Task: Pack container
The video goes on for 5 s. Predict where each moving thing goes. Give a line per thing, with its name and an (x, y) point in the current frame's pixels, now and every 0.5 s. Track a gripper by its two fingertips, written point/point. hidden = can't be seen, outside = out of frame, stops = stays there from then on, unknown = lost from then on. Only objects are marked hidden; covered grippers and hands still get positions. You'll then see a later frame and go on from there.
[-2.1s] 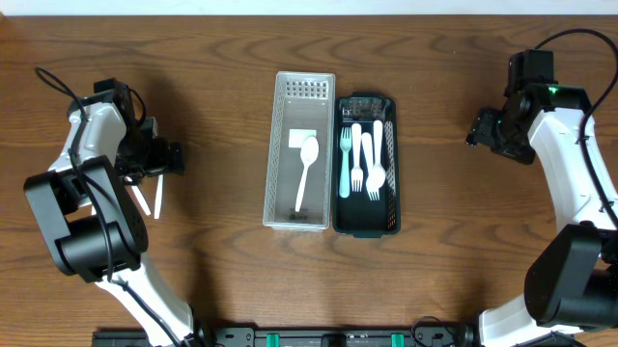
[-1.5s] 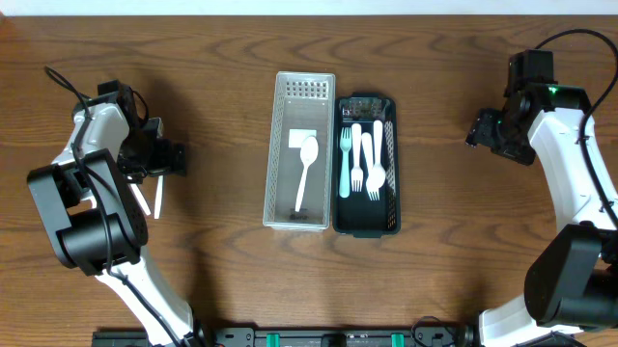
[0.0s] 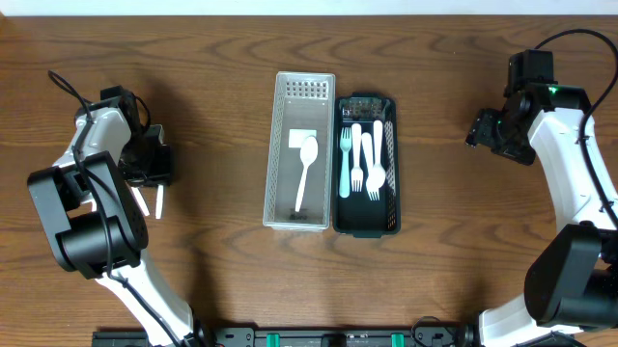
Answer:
white plastic spoon: (160, 180) (209, 172) (261, 164) (301, 160) (296, 176) (293, 185) stops
white plastic spoon: (130, 182) (130, 182) (130, 182) (130, 182) (130, 182) (130, 182) (130, 182) (130, 182) (133, 181) (138, 178) (159, 161)
robot's left gripper: (159, 184)/(167, 183) (163, 187)/(164, 187) (222, 133)/(224, 134) (309, 159)/(310, 159) (277, 150)/(312, 158) (91, 150)/(145, 128) (104, 187)/(144, 163) (123, 195)/(160, 173) (133, 189)/(151, 179) (142, 185)/(143, 184) (162, 165)/(163, 165)

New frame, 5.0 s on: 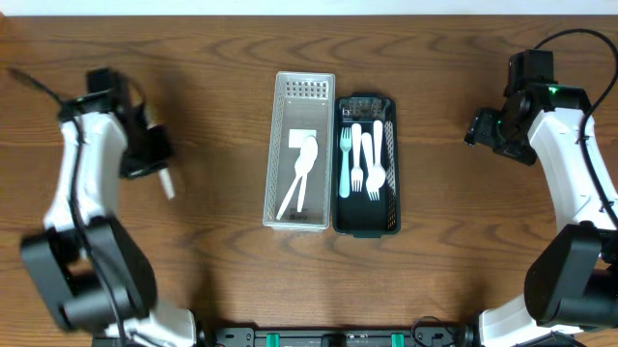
white plastic spoon: (159, 161) (267, 152) hidden (286, 173) stops
white plastic spoon: hidden (95, 210) (95, 210) (95, 210) (95, 210) (95, 210) (95, 210) (98, 209) (111, 194) (131, 162) (240, 136)
robot's left gripper: (162, 165)/(163, 165) (284, 147)/(285, 147) (298, 171)/(299, 171) (248, 150)/(278, 155) (51, 177)/(99, 152) (69, 208)/(108, 186) (86, 215)/(123, 198) (96, 211)/(114, 203) (105, 207)/(106, 207) (123, 180)/(124, 179) (261, 130)/(262, 131)

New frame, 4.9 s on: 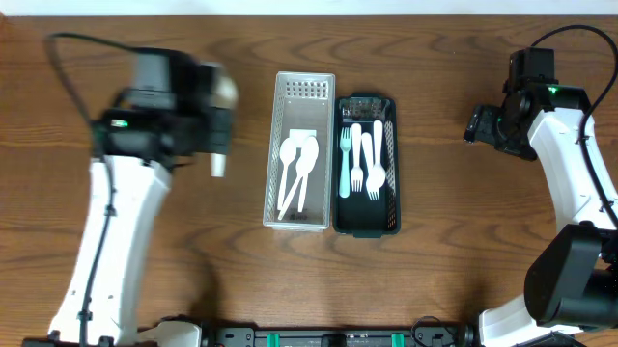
white plastic spoon: (221, 126) (294, 161) (313, 177) stops
robot's left gripper: (221, 125)/(222, 125) (310, 159)/(311, 159) (291, 154)/(310, 163) (189, 99)/(239, 105) (158, 110)/(210, 110) (145, 175)/(201, 171) (145, 208)/(200, 204) (148, 225)/(203, 222) stops
robot's right gripper: (473, 134)/(512, 147) (473, 137)/(512, 150) (471, 134)/(514, 148) (426, 90)/(474, 95) (440, 103)/(492, 105) (473, 166)/(529, 177) (478, 205)/(534, 218) (476, 224)/(532, 236) (470, 213)/(522, 222) (443, 196)/(495, 192) (441, 196)/(494, 191)

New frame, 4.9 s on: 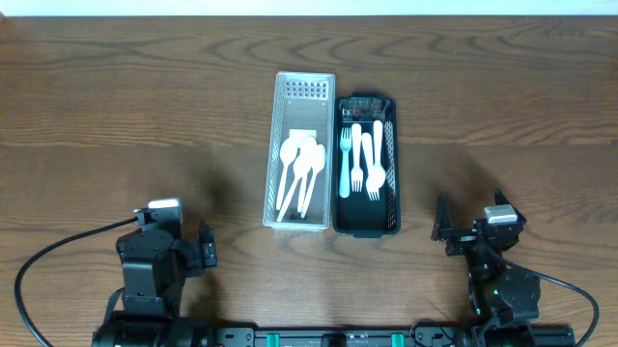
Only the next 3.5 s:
robot's left gripper: (148, 226)/(202, 223) (148, 226)/(202, 223) (141, 226)/(197, 222) (144, 201)/(199, 194) (164, 196)/(216, 195) (168, 195)/(220, 197) stops

